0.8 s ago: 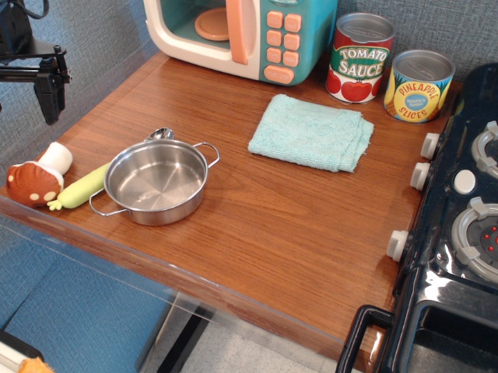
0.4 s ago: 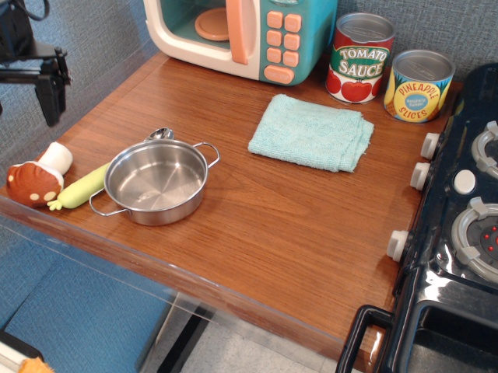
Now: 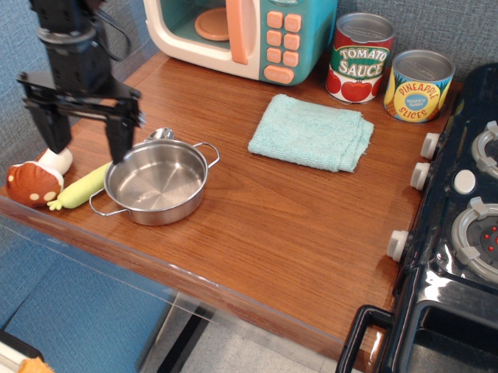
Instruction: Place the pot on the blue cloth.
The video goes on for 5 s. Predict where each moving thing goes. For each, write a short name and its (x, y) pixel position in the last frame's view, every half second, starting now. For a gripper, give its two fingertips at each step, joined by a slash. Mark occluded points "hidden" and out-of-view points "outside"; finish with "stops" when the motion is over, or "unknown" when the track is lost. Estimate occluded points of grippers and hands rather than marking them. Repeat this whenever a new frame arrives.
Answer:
silver pot with two handles: (156, 182) (156, 182) (156, 182) (167, 168) (185, 146) (222, 123) (299, 108) (306, 112) (304, 119) stops
black robot gripper: (58, 152)/(118, 162) (100, 175)/(150, 195) (143, 198)/(182, 228) (178, 194)/(206, 220) (208, 172)/(225, 186) (254, 150)/(261, 155) (327, 136)/(333, 140) (329, 138)/(336, 143) (321, 139)/(340, 151) (271, 123)/(312, 142) (195, 100)/(251, 122)

